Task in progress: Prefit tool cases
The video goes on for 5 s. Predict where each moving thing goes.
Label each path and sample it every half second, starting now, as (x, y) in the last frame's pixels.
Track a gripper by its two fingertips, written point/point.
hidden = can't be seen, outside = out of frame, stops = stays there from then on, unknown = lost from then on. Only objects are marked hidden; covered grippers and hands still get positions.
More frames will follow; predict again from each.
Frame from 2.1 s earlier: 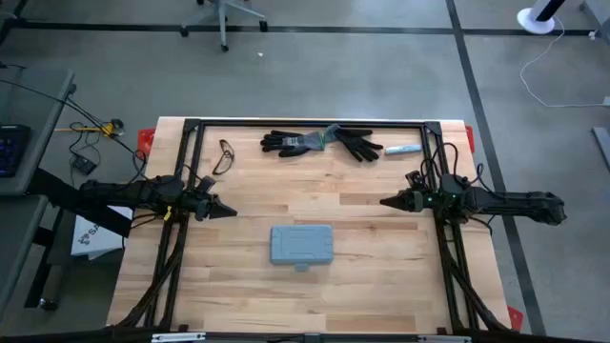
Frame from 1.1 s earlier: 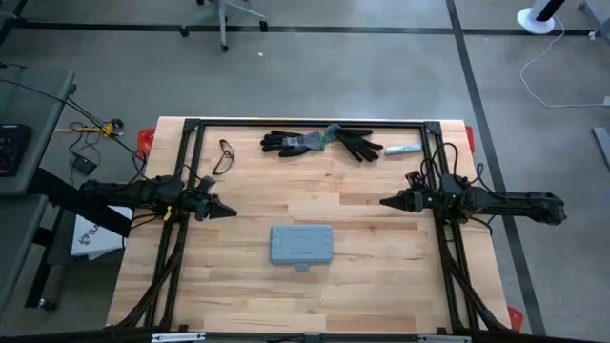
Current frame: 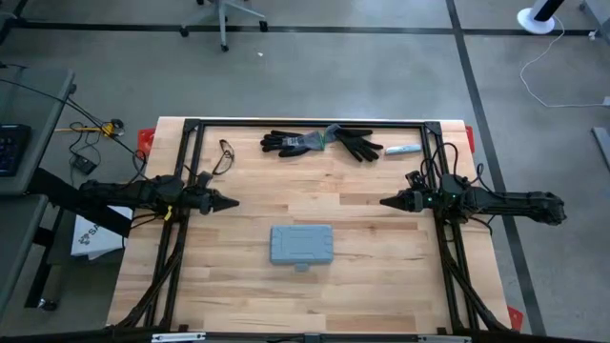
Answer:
blue-gray plastic tool case: (301, 246) (301, 246) (301, 246) (301, 246) (301, 246) (301, 246) (301, 246) (301, 246) (301, 246) (303, 237) (308, 213)
robot's left gripper: (239, 204)/(239, 204) (239, 187)/(239, 187) (241, 182)/(241, 182) (245, 174)/(245, 174) (273, 163)/(273, 163) (291, 199)/(291, 199) (277, 214)/(277, 214) (292, 211)/(292, 211) (282, 186)/(282, 186) (281, 191)/(281, 191) (281, 198)/(281, 198)
robot's right gripper: (380, 202)/(380, 202) (379, 197)/(379, 197) (380, 185)/(380, 185) (395, 165)/(395, 165) (364, 147)/(364, 147) (331, 196)/(331, 196) (316, 221)/(316, 221) (317, 219)/(317, 219) (304, 243)/(304, 243) (310, 225)/(310, 225) (321, 201)/(321, 201)

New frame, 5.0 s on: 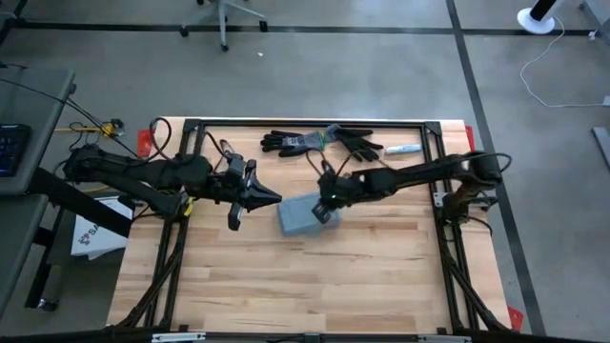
blue-gray plastic tool case: (308, 213) (309, 212) (296, 213) (295, 212) (295, 212) (298, 212) (299, 214) (300, 208) (299, 198) (298, 187) (298, 177)
robot's left gripper: (281, 198)/(281, 198) (281, 201)/(281, 201) (265, 214)/(265, 214) (256, 226)/(256, 226) (265, 227)/(265, 227) (271, 226)/(271, 226) (273, 229)/(273, 229) (272, 215)/(272, 215) (270, 196)/(270, 196) (270, 171)/(270, 171) (274, 156)/(274, 156)
robot's right gripper: (321, 201)/(321, 201) (345, 212)/(345, 212) (332, 213)/(332, 213) (333, 213)/(333, 213) (333, 216)/(333, 216) (329, 219)/(329, 219) (330, 215)/(330, 215) (328, 200)/(328, 200) (326, 186)/(326, 186) (326, 167)/(326, 167) (328, 154)/(328, 154)

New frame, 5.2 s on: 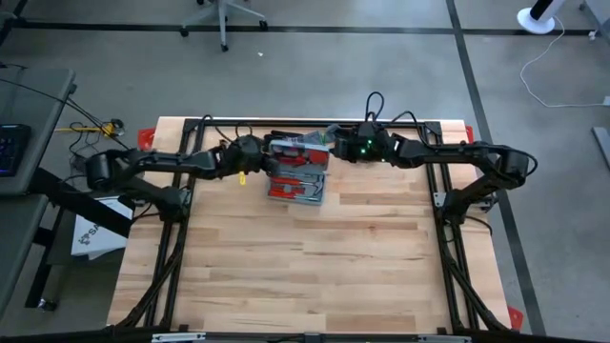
blue-gray plastic tool case: (297, 172) (298, 172) (299, 171) (299, 171) (296, 200) (296, 208) (296, 208) (296, 208) (297, 208) (300, 212) (300, 214)
red tape measure: (317, 156) (318, 154) (318, 152) (318, 150) (313, 175) (312, 181) (312, 181) (312, 181) (313, 182) (317, 186) (320, 187)
red-handled pliers: (295, 160) (295, 160) (296, 160) (296, 160) (291, 189) (291, 196) (291, 196) (291, 196) (291, 197) (295, 200) (293, 203)
black electrical tape roll: (277, 150) (279, 148) (281, 146) (282, 145) (275, 175) (274, 182) hidden hidden hidden hidden hidden
robot's left gripper: (278, 158)/(278, 158) (281, 171)/(281, 171) (285, 182)/(285, 182) (282, 203)/(282, 203) (285, 238)/(285, 238) (286, 220)/(286, 220) (291, 197)/(291, 197) (299, 197)/(302, 204) (296, 190)/(301, 201) (298, 196)/(299, 198) (311, 184)/(311, 184)
robot's right gripper: (330, 152)/(330, 152) (335, 156)/(335, 156) (331, 169)/(331, 169) (319, 201)/(319, 201) (321, 228)/(321, 228) (324, 217)/(324, 217) (350, 200)/(350, 200) (352, 193)/(352, 193) (354, 185)/(354, 185) (351, 191)/(351, 191) (348, 190)/(348, 190)

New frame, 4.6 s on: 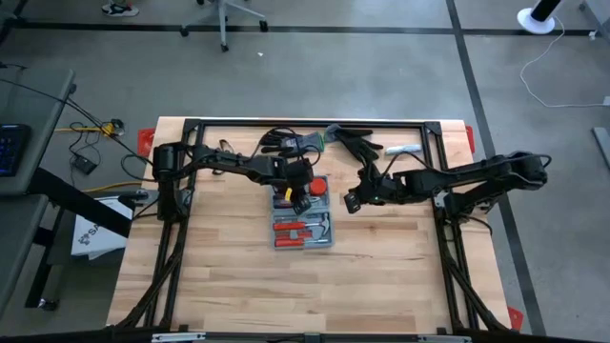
red tape measure: (317, 187) (320, 187) (325, 178) (319, 170) (312, 169) (312, 169) (312, 169) (312, 168) (312, 167) (312, 166) (309, 162)
robot's left gripper: (300, 198)/(300, 198) (313, 180)/(313, 180) (316, 159)/(316, 159) (323, 163)/(324, 163) (322, 165)/(326, 170) (299, 165)/(304, 172) (278, 182)/(281, 188) (273, 191)/(274, 197) (274, 194)/(274, 199) (274, 197)/(274, 197) (273, 183)/(273, 183)

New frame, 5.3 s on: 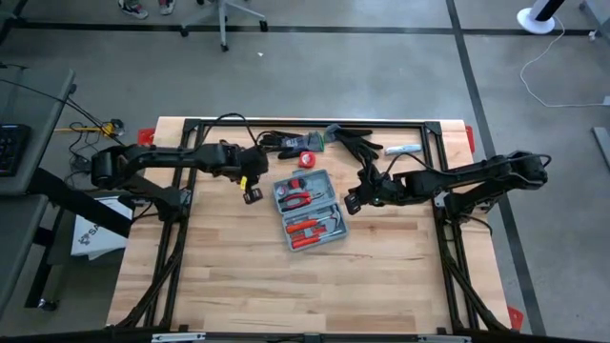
red-handled pliers: (300, 199) (300, 199) (300, 199) (300, 199) (300, 199) (300, 199) (300, 199) (302, 199) (296, 194) (285, 184) (274, 175)
robot's left gripper: (256, 180)/(256, 180) (244, 182)/(245, 183) (246, 182)/(250, 187) (273, 185)/(276, 189) (290, 203)/(293, 209) (290, 189)/(292, 195) (286, 191)/(288, 199) (282, 196)/(285, 203) (285, 199)/(285, 200) (288, 179)/(289, 180) (260, 161)/(260, 161)
robot's right gripper: (350, 191)/(350, 191) (350, 191)/(350, 191) (350, 191)/(350, 191) (350, 191)/(350, 191) (348, 192)/(348, 192) (334, 200)/(334, 200) (335, 201)/(335, 201) stops

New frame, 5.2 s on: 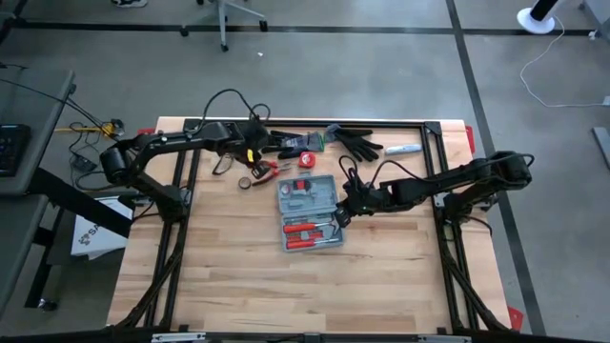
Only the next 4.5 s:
blue-gray plastic tool case: (311, 213) (311, 213) (311, 213) (311, 213) (311, 213) (308, 211) (305, 211) (298, 210) stops
robot's left gripper: (258, 160)/(258, 160) (279, 170)/(279, 170) (296, 181)/(296, 182) (304, 213)/(304, 214) (297, 222)/(297, 229) (290, 223)/(290, 230) (287, 226)/(287, 227) (293, 221)/(293, 222) (294, 223)/(294, 225) (294, 221)/(294, 231)
robot's right gripper: (337, 205)/(337, 205) (338, 205)/(338, 205) (338, 205)/(338, 205) (337, 205)/(337, 205) (337, 205)/(337, 205) (338, 205)/(338, 205) (339, 203)/(339, 203) (335, 207)/(335, 207) (321, 227)/(321, 227) (320, 228)/(320, 228)

